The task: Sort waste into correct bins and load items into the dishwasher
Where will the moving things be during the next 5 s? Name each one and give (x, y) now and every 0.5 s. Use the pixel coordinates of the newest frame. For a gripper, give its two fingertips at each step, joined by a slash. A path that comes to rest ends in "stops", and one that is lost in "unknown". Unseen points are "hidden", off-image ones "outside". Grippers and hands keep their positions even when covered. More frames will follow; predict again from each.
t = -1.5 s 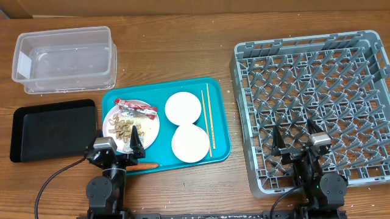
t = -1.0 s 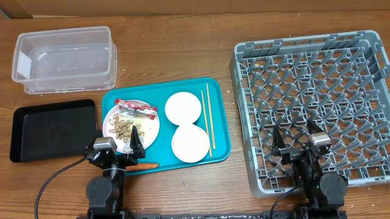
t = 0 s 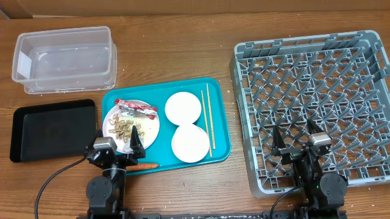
robot's left gripper: (102, 131)/(133, 127) (102, 131)/(133, 127) (102, 131)/(133, 127) (103, 131)/(134, 127) (100, 135)/(131, 129) (92, 125)/(125, 116) (104, 116)/(135, 106) (121, 116)/(143, 104) (135, 106)/(135, 106) (107, 52)/(107, 52) (74, 51)/(76, 49)
robot's right gripper: (273, 128)/(305, 120) (273, 129)/(305, 120) (273, 128)/(305, 120) (273, 128)/(304, 121) (283, 123)/(313, 122) (286, 106)/(318, 112) (279, 107)/(310, 113) (279, 107)/(310, 113) (279, 107)/(310, 113) (279, 105)/(310, 111) (280, 103)/(310, 108)

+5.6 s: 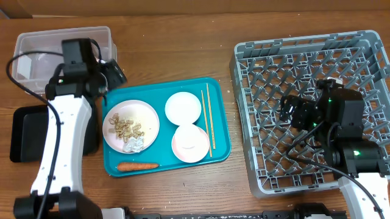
crumpled white napkin: (133, 144) (133, 144) (134, 144) (135, 144) (136, 144) (136, 144) (137, 144) (138, 144) (139, 145) stops
robot's left gripper: (101, 88)/(121, 76) (116, 130)/(139, 118) (117, 135)/(138, 125) (130, 147)/(139, 143) (134, 146)/(134, 146) (111, 99)/(116, 96) (134, 131)/(148, 127) (132, 136)/(146, 133) (136, 141)/(149, 138) (140, 141)/(144, 140) (141, 142)/(141, 142)
robot's right gripper: (280, 103)/(310, 108) (279, 106)/(310, 111) (279, 115)/(309, 121) stops

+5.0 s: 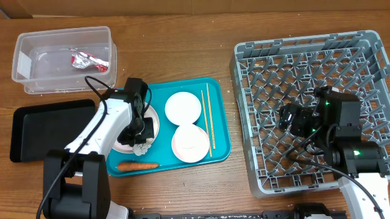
red and silver wrapper: (89, 60) (89, 60) (89, 60) (89, 60) (89, 60) (89, 60) (89, 60) hidden (89, 60) hidden (79, 55)
crumpled white napkin: (141, 147) (143, 144) (144, 141) (146, 140) (146, 142) (143, 141) (135, 125) (116, 87) hidden (103, 64) hidden
robot's left gripper: (141, 142)/(141, 142) (131, 138)/(145, 135) (139, 128)/(155, 124) (143, 133)/(158, 132) (140, 136)/(155, 136) (149, 139)/(149, 139) (142, 121)/(142, 121) (105, 66)/(105, 66) (85, 50)/(95, 45) (110, 88)/(123, 81) (166, 111)/(182, 110)

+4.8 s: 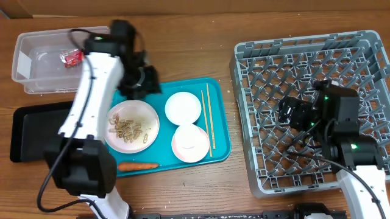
white cup: (188, 137) (188, 137) (186, 130) (214, 107) (243, 85) (247, 84) (248, 84) (249, 80) (279, 84) (344, 121) (359, 139)
robot's left gripper: (147, 98)/(162, 94) (173, 129)/(188, 130) (174, 128)/(174, 128) (189, 71)/(189, 71) (227, 86)/(227, 86) (234, 84)/(234, 84) (234, 84)/(235, 83) (228, 85)/(234, 83) (161, 90)/(171, 87) (146, 90)/(157, 87) (144, 90)/(156, 87)
robot's right gripper: (278, 106)/(308, 112) (277, 112)/(307, 118) (278, 112)/(308, 118) (265, 96)/(288, 92) (253, 104)/(255, 86) (254, 106)/(254, 88) (254, 102)/(254, 87) (253, 95)/(256, 84) (277, 95)/(293, 96) (349, 115)/(368, 128) (356, 127)/(377, 146)

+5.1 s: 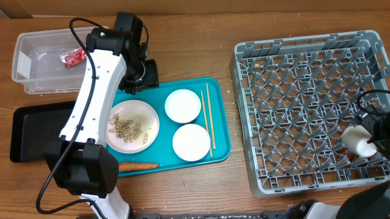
pink bowl: (191, 142) (191, 142) (191, 142) (191, 142) (193, 142) (194, 141) (195, 135) (256, 77) hidden hidden (361, 63)
robot's left gripper: (143, 90)/(157, 87) (142, 90)/(158, 86) (144, 90)/(163, 86) (139, 91)/(159, 87) (138, 91)/(158, 87) (138, 91)/(158, 87) (137, 91)/(157, 87) (127, 84)/(147, 79) (124, 81)/(144, 75) (124, 79)/(144, 72) (123, 79)/(145, 72)
robot's right gripper: (354, 125)/(379, 148) (344, 112)/(366, 134) (259, 87)/(280, 85) (207, 126)/(221, 119) (204, 138)/(211, 135) (208, 137)/(211, 136) (212, 138)/(212, 138) (264, 69)/(265, 69) (386, 46)/(386, 46) outside (354, 73)/(364, 73)

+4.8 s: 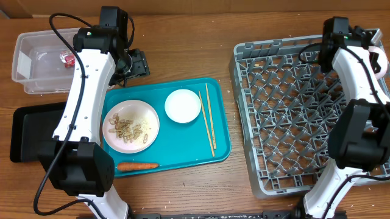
pink bowl: (373, 62) (344, 64) hidden hidden hidden hidden (348, 70) hidden hidden (345, 67) (338, 70)
robot's right gripper: (377, 70)/(377, 70) (328, 79)/(346, 79) (320, 70)/(343, 73) (291, 77)/(309, 78) (260, 112)/(274, 110) (248, 85)/(263, 86) (254, 76)/(271, 79) (284, 54)/(305, 59) (319, 68)/(341, 76) (315, 67)/(339, 77) (253, 71)/(276, 72)

